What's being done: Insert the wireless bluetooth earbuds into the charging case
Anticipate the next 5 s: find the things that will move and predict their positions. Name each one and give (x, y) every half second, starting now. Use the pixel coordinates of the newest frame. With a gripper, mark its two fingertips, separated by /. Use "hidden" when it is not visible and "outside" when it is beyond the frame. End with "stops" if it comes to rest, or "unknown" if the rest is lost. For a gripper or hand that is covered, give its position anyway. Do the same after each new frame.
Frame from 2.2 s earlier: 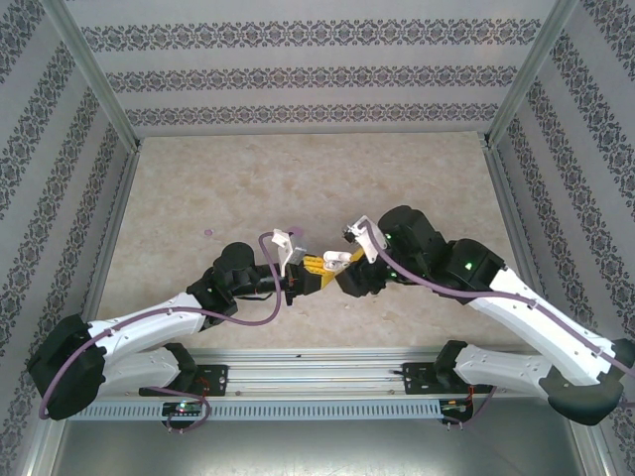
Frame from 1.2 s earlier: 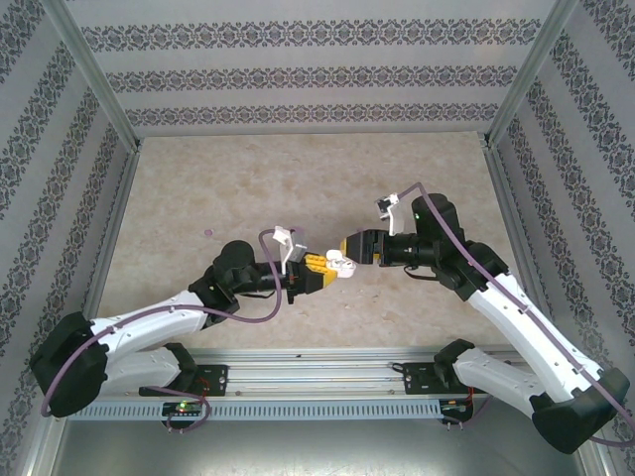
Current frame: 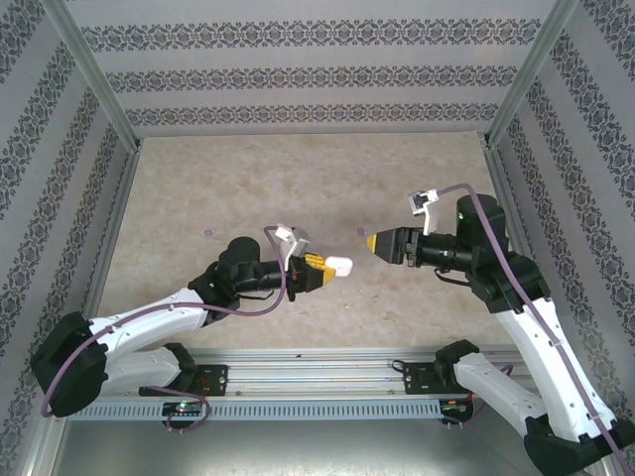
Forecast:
white charging case: (338, 267) (337, 247) (335, 228) (333, 208) stops
pink charging case: (293, 236) (293, 236) (293, 236) (293, 236) (293, 236) hidden (293, 236) (293, 237) hidden hidden (302, 265)
robot's left gripper: (331, 266)/(332, 269) (303, 232)/(306, 233) (321, 214)/(324, 214) (328, 208)/(332, 208) (311, 205)/(327, 209) (284, 217)/(302, 224) (277, 238)/(296, 246) (285, 231)/(302, 240) (287, 232)/(301, 240) (288, 234)/(297, 240) (300, 260)/(307, 267)
robot's right gripper: (368, 241)/(380, 240) (368, 262)/(385, 267) (362, 262)/(380, 267) (359, 262)/(377, 267) (365, 261)/(384, 267) (353, 276)/(373, 280) (331, 276)/(352, 279) (341, 273)/(361, 277) (351, 266)/(371, 273) (355, 265)/(374, 273) (350, 268)/(366, 278)

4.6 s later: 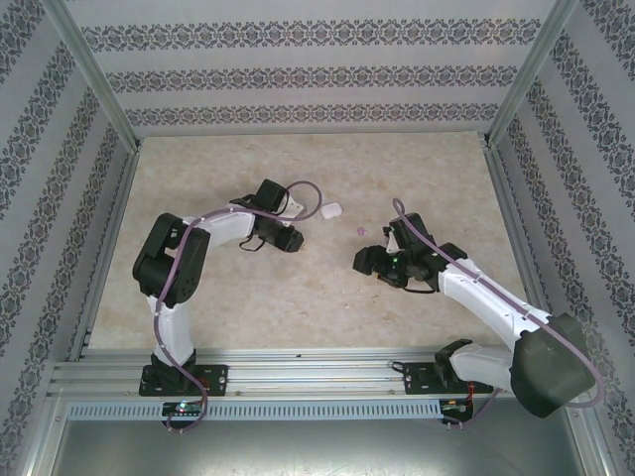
pink earbud: hidden hidden hidden (208, 233) (208, 233) (208, 233) (210, 234) (220, 240) (234, 246) hidden hidden
robot's left gripper: (288, 239)/(298, 244) (304, 261)/(310, 268) (308, 261)/(314, 268) (302, 251)/(319, 266) (230, 201)/(249, 199) (204, 221)/(217, 214) (203, 234)/(216, 229) (208, 240)/(215, 236) (250, 250)/(258, 247) (284, 244)/(304, 242) (293, 263)/(309, 277)
robot's right gripper: (356, 266)/(374, 274) (348, 269)/(364, 279) (342, 268)/(356, 280) (350, 273)/(365, 285) (349, 276)/(365, 287) (346, 276)/(363, 286) (346, 276)/(362, 287) (346, 274)/(363, 284) (349, 276)/(365, 286) (355, 280)/(372, 291) (355, 280)/(372, 290)

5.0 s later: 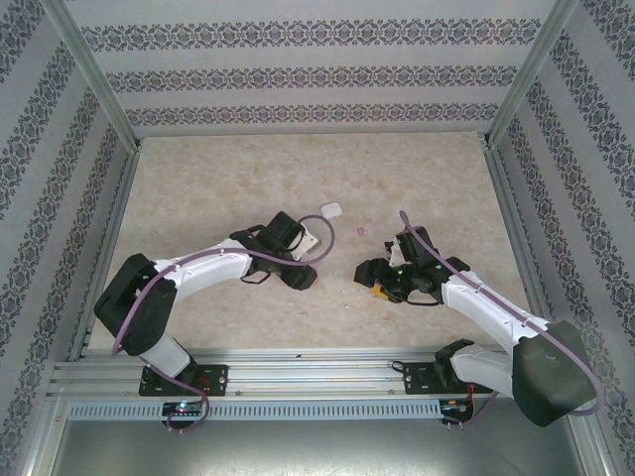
pink charging case: hidden (307, 275) (310, 276) (319, 268) (322, 269) (326, 271) (322, 269) (316, 259) (308, 247) (304, 242) (305, 241)
robot's left gripper: (294, 263)/(309, 277) (297, 271)/(310, 286) (305, 276)/(311, 285) (318, 268)/(323, 279) (319, 270)/(323, 281) (324, 270)/(328, 281) (317, 264)/(323, 281) (290, 239)/(299, 255) (302, 236)/(305, 251) (306, 238)/(309, 255) (306, 239)/(308, 249)
robot's right gripper: (355, 280)/(372, 290) (356, 280)/(373, 291) (352, 275)/(368, 287) (332, 271)/(347, 283) (333, 269)/(348, 280) (329, 267)/(343, 277) (322, 266)/(326, 270) (314, 250)/(317, 256) (310, 240)/(312, 246) stops

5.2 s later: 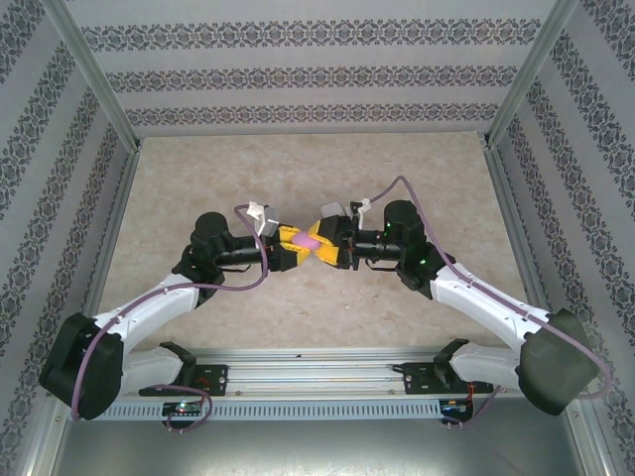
pink charging case: (306, 242) (299, 254) (294, 263) (293, 264) (292, 262) (291, 261) (290, 260) stops
robot's left gripper: (307, 239)/(309, 249) (298, 248)/(299, 260) (294, 264)/(294, 275) stops
robot's right gripper: (309, 234)/(313, 248) (328, 237)/(338, 232) (302, 272)/(313, 256) (299, 273)/(305, 263) (305, 255)/(311, 250) (309, 244)/(321, 239) (296, 269)/(308, 252) (295, 261)/(309, 245) (297, 243)/(314, 233) (298, 240)/(315, 233) (297, 235)/(314, 227)

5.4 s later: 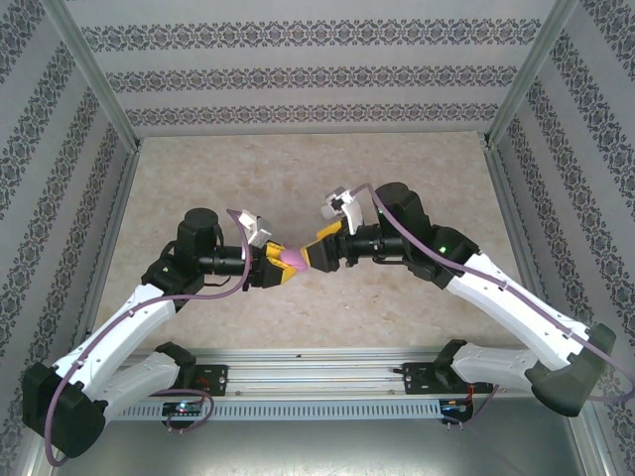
robot's right gripper: (302, 252)/(317, 238) (300, 269)/(315, 247) (300, 263)/(313, 245) (299, 253)/(311, 239) (295, 249)/(296, 247) (294, 248)/(295, 246) (294, 248)/(295, 246) (293, 250)/(294, 248) (291, 249)/(292, 247) stops

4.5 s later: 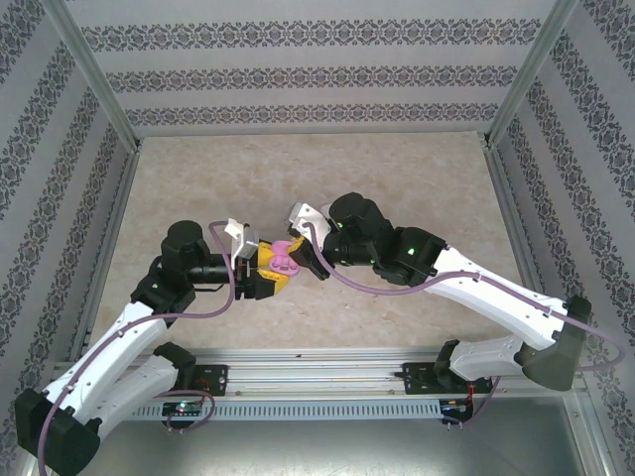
pink charging case: (284, 259) (283, 257) (283, 256) (279, 256) (274, 258) (271, 264) (267, 270) stops
robot's left gripper: (286, 258)/(288, 278) (285, 259)/(287, 276) (285, 261)/(287, 274) (281, 258)/(284, 269) (272, 265)/(276, 276) (266, 274)/(271, 285) stops
robot's right gripper: (288, 250)/(290, 248) (288, 250)/(289, 248) (284, 255)/(291, 242) (283, 245)/(297, 229) (303, 221)/(319, 217) (280, 231)/(294, 229) (280, 247)/(292, 242) (293, 255)/(297, 252) (317, 283)/(327, 275) (310, 271)/(322, 264) (299, 283)/(307, 282)

